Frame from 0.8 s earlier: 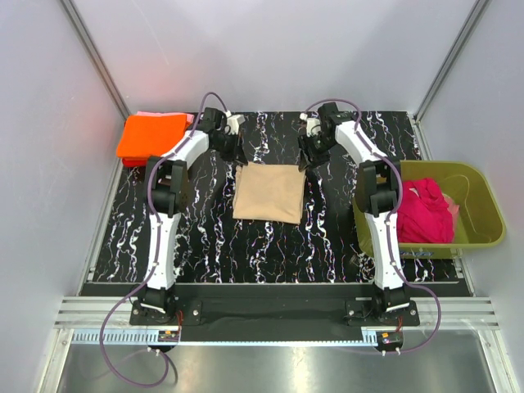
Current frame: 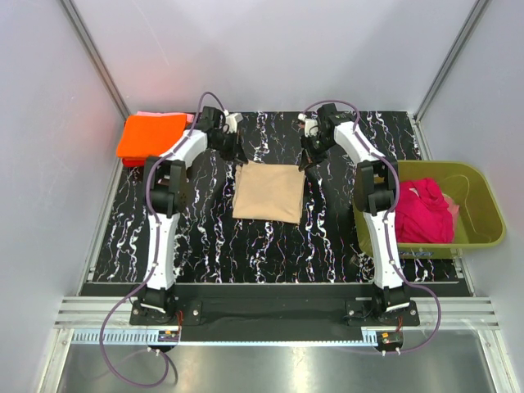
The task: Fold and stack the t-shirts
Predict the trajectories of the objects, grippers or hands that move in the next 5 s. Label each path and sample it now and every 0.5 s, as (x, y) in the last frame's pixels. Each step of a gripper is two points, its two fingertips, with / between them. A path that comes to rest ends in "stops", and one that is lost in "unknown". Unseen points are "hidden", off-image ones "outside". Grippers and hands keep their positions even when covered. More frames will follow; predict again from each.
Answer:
folded tan t-shirt: (269, 192) (265, 186) (261, 184) (257, 181) (251, 177) (246, 175) stops
robot's left gripper: (248, 161)/(248, 161) (243, 151)/(243, 151) (233, 156)/(233, 156) (231, 154)/(231, 154) (218, 157)/(218, 157) (216, 150)/(216, 150) (212, 153)/(212, 153) (210, 158)/(213, 157) (203, 150)/(211, 147) (206, 174)/(218, 171) (210, 171)/(221, 168)
robot's right gripper: (300, 169)/(300, 169) (295, 162)/(295, 162) (291, 159)/(291, 159) (287, 157)/(287, 157) (276, 151)/(277, 151) (274, 157)/(282, 158) (273, 161)/(281, 162) (269, 157)/(273, 157) (270, 159)/(272, 159) (272, 160)/(279, 161) (276, 158)/(284, 159)

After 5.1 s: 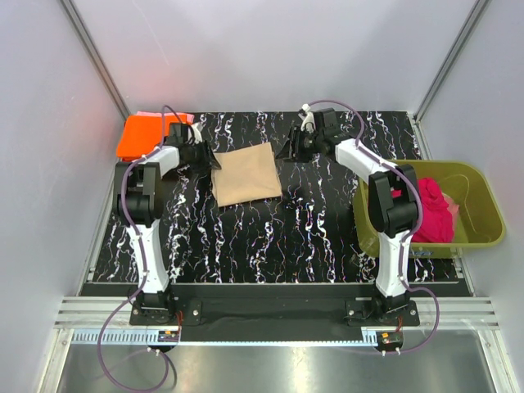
folded tan t-shirt: (246, 174) (252, 176) (243, 176) (229, 175) (206, 155) (181, 134) (168, 131) (159, 126) (158, 132) stops
robot's left gripper: (215, 169)/(221, 167) (231, 162)/(231, 162) (226, 156)/(226, 156) (219, 161)/(219, 161) (197, 133)/(197, 133) (160, 109)/(160, 109) (141, 109)/(141, 109) (138, 99)/(138, 99) (131, 113)/(132, 113) (114, 120)/(139, 117) (133, 115)/(159, 108)
robot's right gripper: (276, 158)/(284, 160) (281, 163)/(289, 165) (288, 161)/(296, 161) (288, 161)/(297, 162) (289, 158)/(298, 159) (288, 151)/(298, 152) (288, 155)/(298, 155) (288, 157)/(298, 157) (288, 159)/(298, 159) (288, 160)/(299, 161) (288, 152)/(309, 155)

